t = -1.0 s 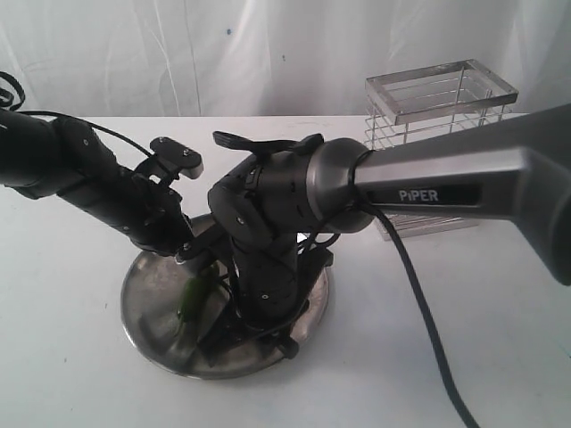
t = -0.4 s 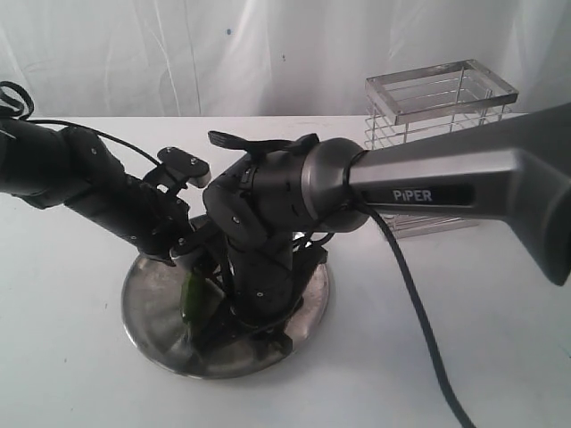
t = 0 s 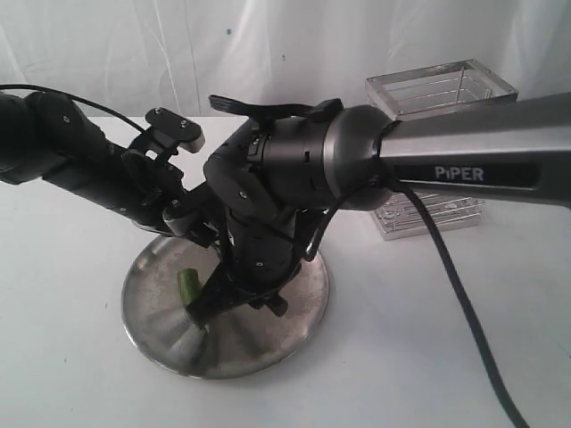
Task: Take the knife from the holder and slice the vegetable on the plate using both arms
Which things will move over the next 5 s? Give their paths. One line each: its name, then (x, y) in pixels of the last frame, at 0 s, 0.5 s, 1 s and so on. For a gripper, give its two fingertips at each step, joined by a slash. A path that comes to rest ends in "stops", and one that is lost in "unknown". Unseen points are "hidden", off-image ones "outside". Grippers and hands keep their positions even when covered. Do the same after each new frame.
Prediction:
black knife: (236, 267) (260, 278) (258, 278) (256, 279) stops
left gripper: (203, 244)/(214, 235) (161, 185)/(167, 169) outside outside outside outside outside outside outside outside outside
right gripper: (263, 305)/(281, 309) (298, 325)/(321, 323) (287, 295)/(305, 274) (275, 265)/(290, 225) (264, 235)/(274, 177) (440, 303)/(393, 164) (549, 324)/(506, 222) (552, 294)/(569, 321) outside outside outside

